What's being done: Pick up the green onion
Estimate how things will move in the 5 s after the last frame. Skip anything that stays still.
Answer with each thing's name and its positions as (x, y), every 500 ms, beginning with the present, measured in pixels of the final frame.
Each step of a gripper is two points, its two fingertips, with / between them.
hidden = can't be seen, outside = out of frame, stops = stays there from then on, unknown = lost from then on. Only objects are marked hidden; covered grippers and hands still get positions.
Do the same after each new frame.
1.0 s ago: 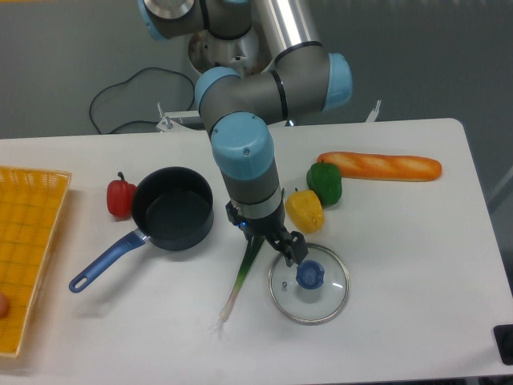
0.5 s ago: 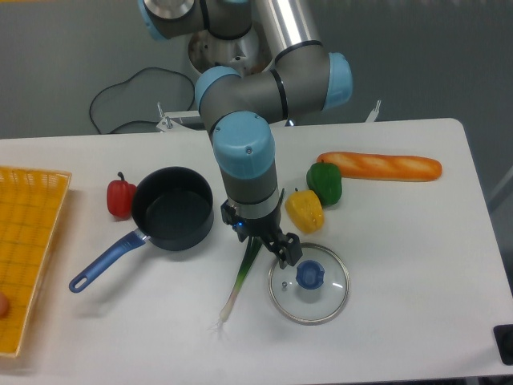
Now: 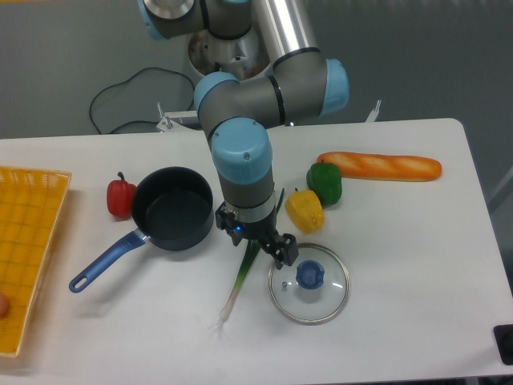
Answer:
gripper: (280, 264)/(240, 243) (269, 276)/(227, 258) (262, 290)/(222, 274) (259, 300)/(218, 285) (252, 302)/(212, 287) (251, 307)/(211, 291) (249, 306)/(209, 292) (250, 309)/(210, 296) (248, 308)/(208, 294) stops

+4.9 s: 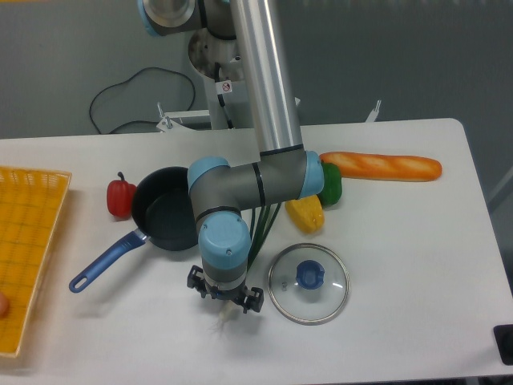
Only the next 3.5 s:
green onion: (251, 253) (251, 253) (251, 253) (245, 252) (246, 245) (254, 234) (260, 213) (261, 208)
gripper: (246, 309)/(207, 295) (240, 308)/(212, 298) (238, 308)/(214, 299) (230, 305)/(222, 302) (228, 303)/(224, 302) (229, 284)/(226, 282) (232, 257)/(229, 255) (231, 253)/(228, 251)

